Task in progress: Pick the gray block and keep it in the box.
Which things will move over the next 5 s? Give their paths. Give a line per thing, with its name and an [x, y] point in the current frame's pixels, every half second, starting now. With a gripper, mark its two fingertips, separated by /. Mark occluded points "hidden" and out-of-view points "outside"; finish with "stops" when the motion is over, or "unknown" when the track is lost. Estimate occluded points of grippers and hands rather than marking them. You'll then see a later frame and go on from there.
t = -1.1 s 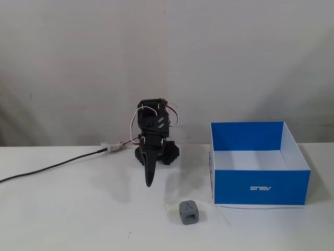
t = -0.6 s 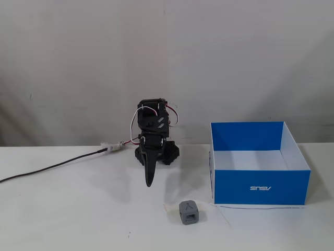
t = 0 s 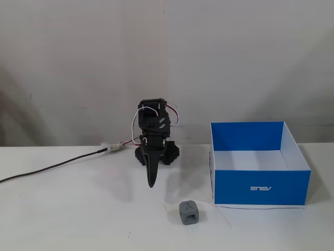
gray block: [189, 212] [189, 212] [188, 212] [192, 201] [219, 150] hidden hidden hidden hidden hidden hidden
gripper: [159, 187]/[159, 187] [184, 187]/[184, 187] [195, 199]/[199, 214] [190, 205]/[191, 212] [218, 135]/[223, 134] [231, 133]/[247, 132] [168, 171]/[168, 171] [159, 183]/[159, 183] [155, 189]/[155, 189] stops

